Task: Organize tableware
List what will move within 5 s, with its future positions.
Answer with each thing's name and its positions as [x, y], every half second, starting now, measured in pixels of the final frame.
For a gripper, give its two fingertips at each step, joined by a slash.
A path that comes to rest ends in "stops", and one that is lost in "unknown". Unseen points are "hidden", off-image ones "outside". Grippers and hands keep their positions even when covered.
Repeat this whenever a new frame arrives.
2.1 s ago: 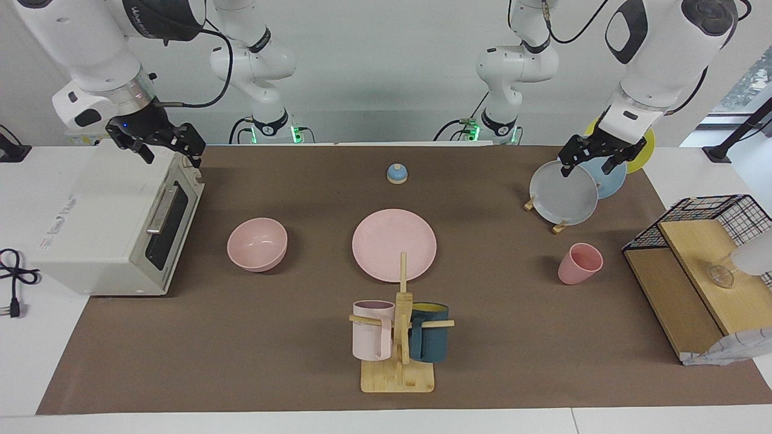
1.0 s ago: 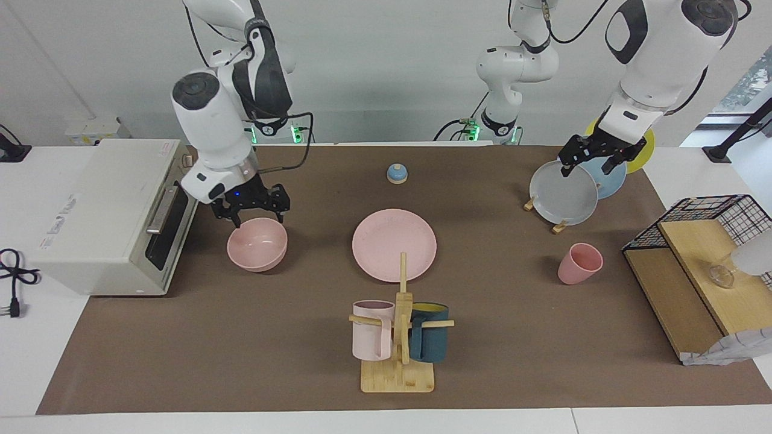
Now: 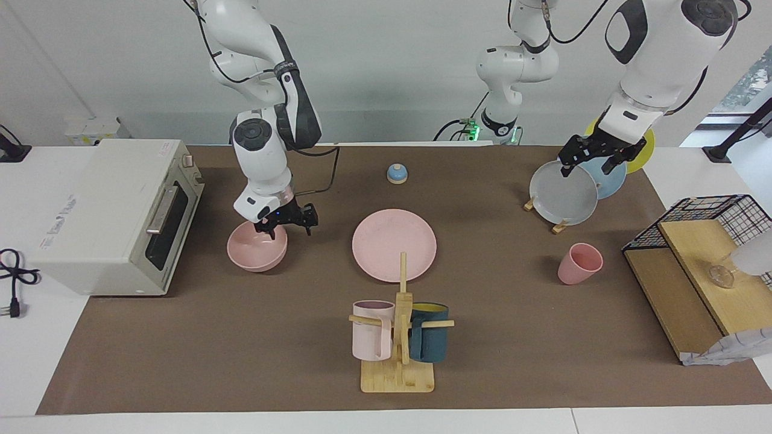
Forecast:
pink bowl: [257, 245] [257, 245] [262, 242] [294, 235] [383, 223] [394, 232] stops
pink handleless cup: [580, 264] [580, 264] [580, 264] [580, 264] [580, 264] [580, 264] [580, 264] [580, 264] [582, 264] [571, 235] [487, 200]
robot's left gripper: [567, 174]/[604, 171] [567, 174]/[604, 171] [566, 174]/[604, 171] [568, 177]/[606, 174] [563, 223]/[599, 220] [558, 257]/[592, 254] [555, 260]/[589, 258] [555, 263]/[577, 262] [569, 264]/[571, 264] [564, 230]/[566, 230] [466, 193]/[468, 193]
robot's right gripper: [274, 238]/[308, 234] [277, 241]/[299, 237] [286, 240]/[288, 240] [324, 226]/[325, 225] [425, 217]/[427, 217] [418, 234]/[420, 234] [416, 231]/[421, 231] [395, 225]/[428, 226] [270, 180]/[314, 178] [196, 162]/[239, 164] [173, 163]/[215, 162]

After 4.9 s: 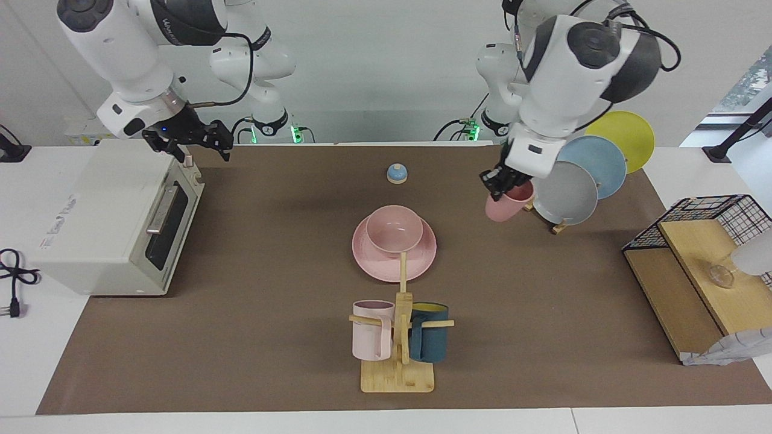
pink handleless cup: [509, 200] [411, 201] [402, 216] [398, 225] stops
robot's left gripper: [493, 198]/[494, 197] [395, 203]/[397, 203] [389, 219]/[391, 218] [385, 230]/[387, 230] [382, 234]/[384, 233] [381, 236]/[385, 234] [375, 238]/[403, 224] [451, 209]/[484, 195] [556, 180]/[593, 172] [556, 170]/[593, 166] [561, 152]/[599, 149]
robot's right gripper: [182, 160]/[224, 159] [173, 165]/[215, 163] [172, 165]/[214, 163] [168, 165]/[210, 164] stops

